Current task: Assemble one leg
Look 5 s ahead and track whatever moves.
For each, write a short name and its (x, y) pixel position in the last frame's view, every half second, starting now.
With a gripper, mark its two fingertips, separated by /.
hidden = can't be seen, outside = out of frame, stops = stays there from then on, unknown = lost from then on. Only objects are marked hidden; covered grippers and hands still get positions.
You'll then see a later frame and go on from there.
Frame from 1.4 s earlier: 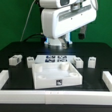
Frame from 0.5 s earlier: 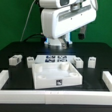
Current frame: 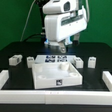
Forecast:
white square tabletop: (56, 75) (56, 75) (56, 75) (56, 75) (56, 75) (56, 75) (56, 75) (57, 76) (58, 77) (67, 80) (77, 81)
robot gripper: (64, 52)/(76, 45) (63, 54)/(69, 47) (62, 57)/(63, 50) (62, 59)/(57, 53) (60, 63)/(56, 56) (58, 67)/(56, 59) (57, 70)/(55, 62) (56, 69)/(55, 66) (57, 69)/(57, 67) (67, 71)/(67, 69) (77, 74)/(76, 72)

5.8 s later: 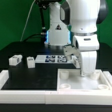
robot gripper: (83, 75)/(82, 73) (84, 79)/(80, 70) (84, 79)/(80, 70) (81, 62)/(80, 55) (77, 62)/(83, 55) (77, 61)/(91, 56) (80, 59)/(99, 58) (80, 57)/(100, 58) (80, 57)/(99, 58) (80, 58)/(99, 59) (81, 59)/(99, 60)

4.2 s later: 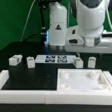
white table leg with tags: (92, 62) (92, 62) (92, 62) (92, 62) (91, 62) (91, 61) (92, 56) (93, 52) (93, 49) (96, 45) (98, 48)
white table leg with tags: (78, 62) (78, 62) (78, 62) (78, 62) (76, 63) stops
robot gripper: (80, 57)/(99, 58) (80, 59)/(99, 59) (81, 60)/(100, 61) (82, 61)/(99, 62) (85, 62)/(96, 63) (87, 61)/(95, 61) (88, 56)/(96, 57) (89, 52)/(98, 53) (88, 49)/(98, 49) (91, 45)/(101, 44) (92, 48)/(103, 47)

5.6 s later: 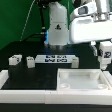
white table leg with tags: (105, 55) (105, 56) (103, 59) (104, 70) (104, 74) stops
robot gripper: (99, 55)/(111, 54) (99, 56)/(111, 55) (97, 60)/(109, 58) (97, 70)/(109, 68) (98, 75)/(110, 73) (98, 76)/(110, 74) (93, 76)/(111, 73) (91, 73)/(111, 70) (91, 71)/(111, 68) (93, 69)/(111, 66) (95, 68)/(111, 65)

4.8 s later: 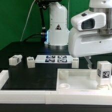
white table leg with tags: (104, 75) (104, 75) (104, 75) (105, 75) (105, 75) (106, 75) (106, 75) (106, 75) (106, 75) (106, 76) (105, 76)
robot gripper: (93, 68)/(111, 65) (97, 68)/(111, 65) (100, 67)/(111, 66) (98, 67)/(111, 69) (97, 66)/(111, 69) (96, 65)/(111, 70) (97, 69)/(111, 67) (100, 70)/(111, 66) (102, 69)/(111, 67) (101, 67)/(110, 68) (100, 66)/(108, 69)

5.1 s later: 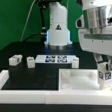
white table leg with tags: (105, 76) (108, 76) (107, 76) (106, 76) (105, 76) (104, 76) (105, 76) (106, 77) stops
robot gripper: (100, 66)/(108, 69) (95, 66)/(111, 70) (93, 69)/(111, 66) (96, 71)/(111, 64) (100, 70)/(109, 66) (100, 69)/(109, 67) (98, 68)/(110, 69) (100, 67)/(109, 70) (97, 67)/(111, 71) (94, 68)/(111, 69) (95, 70)/(111, 67)

